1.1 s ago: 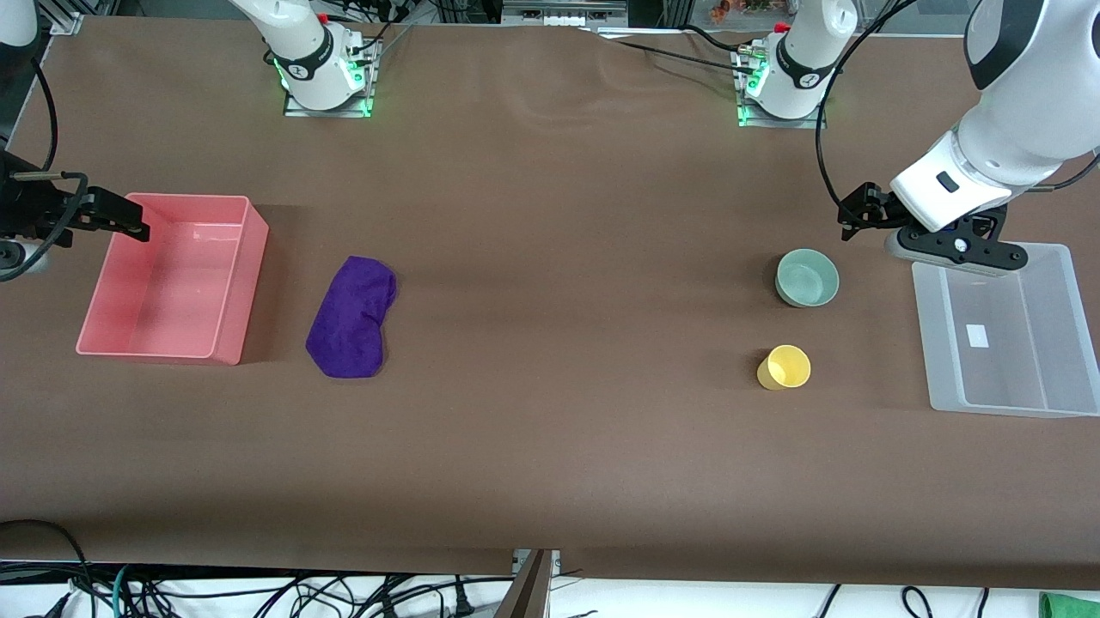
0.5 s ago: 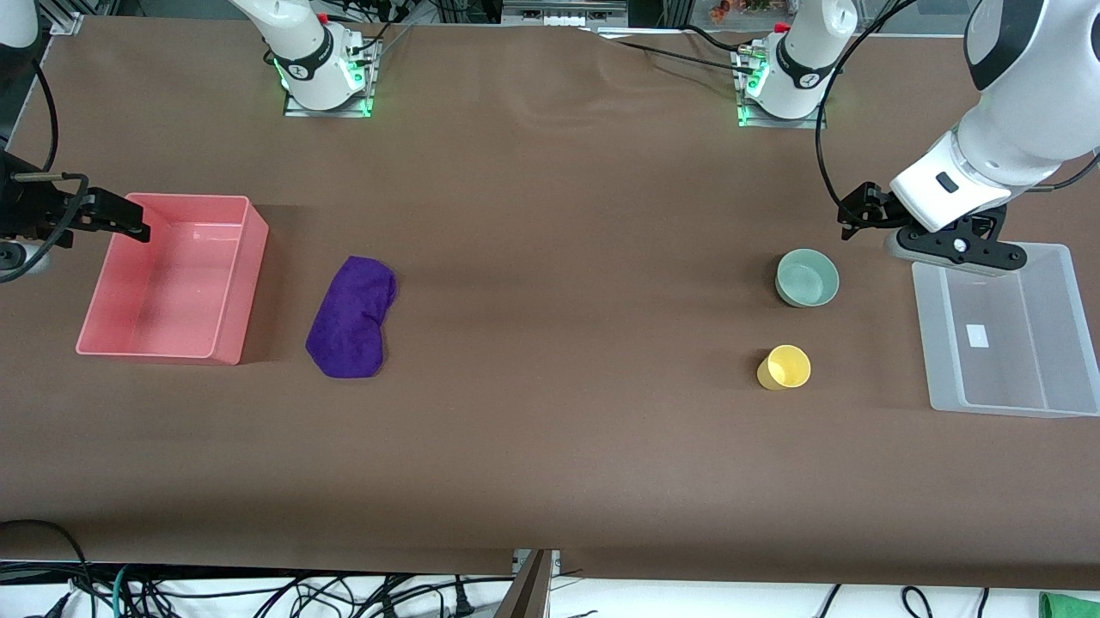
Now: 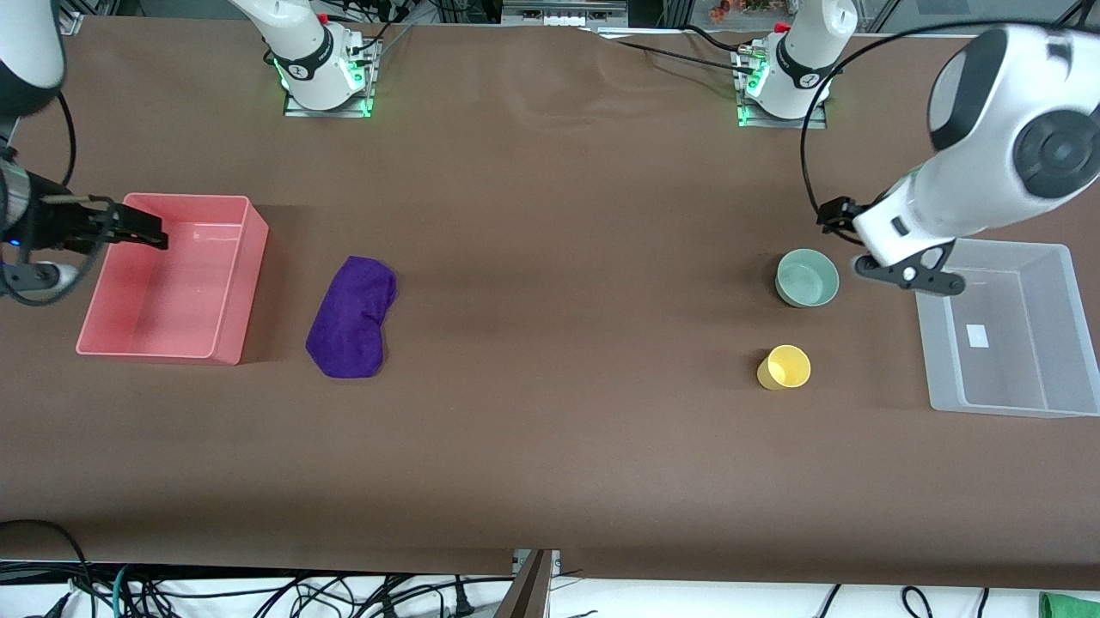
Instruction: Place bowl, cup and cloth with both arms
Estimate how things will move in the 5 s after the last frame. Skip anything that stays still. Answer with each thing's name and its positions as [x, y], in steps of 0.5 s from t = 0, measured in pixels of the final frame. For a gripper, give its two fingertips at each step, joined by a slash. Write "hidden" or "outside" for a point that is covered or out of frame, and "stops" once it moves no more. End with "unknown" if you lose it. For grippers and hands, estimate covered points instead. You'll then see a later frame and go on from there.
purple cloth: [351, 318] [351, 318] [351, 318] [355, 317] [338, 310] [233, 280] [153, 262] [178, 281] [192, 292] stops
green bowl: [806, 278] [806, 278] [806, 278] [806, 278] [809, 277] [845, 273] [963, 276] [978, 303] [987, 320] [988, 321] hidden
robot's left gripper: [827, 227]/[886, 240] [805, 260]/[850, 286] [805, 282]/[837, 317] [803, 288]/[828, 318] [810, 304]/[813, 308] [861, 294]/[862, 296] [1008, 301]/[1010, 303] [1012, 341]/[1013, 343] [1009, 339]/[1028, 360] [920, 338]/[958, 380] [810, 365]/[838, 391]
robot's right gripper: [95, 247]/[161, 242] [206, 281]/[262, 281] [320, 318]/[365, 325] [349, 323]/[375, 327] [346, 320]/[348, 320] [198, 276]/[201, 276] [128, 259]/[131, 259] [159, 272]/[167, 271] [114, 270]/[159, 265] [118, 264]/[178, 251] [92, 243]/[160, 234]

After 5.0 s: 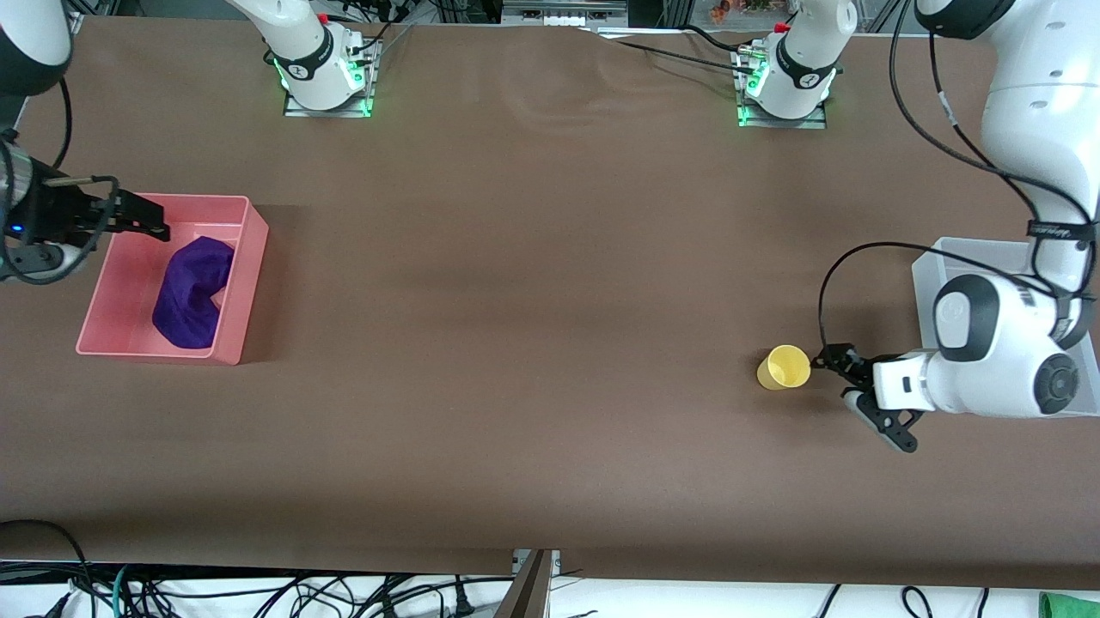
yellow cup: [784, 367] [784, 367] [802, 369] [919, 336] [1028, 316] [1057, 324] [1029, 331] [1006, 326] stops
robot's left gripper: [813, 363]/[843, 391] [789, 374]/[800, 383] [811, 381]/[812, 382] [938, 351]/[940, 352] [1052, 328]/[1054, 330] [1082, 344]/[1083, 345] [1048, 347]/[1050, 349] [1033, 338]/[1039, 344] [1026, 319]/[1058, 355] [948, 305]/[996, 344] [870, 279]/[930, 313]
robot's right gripper: [97, 243]/[164, 234] [66, 237]/[137, 231] stops

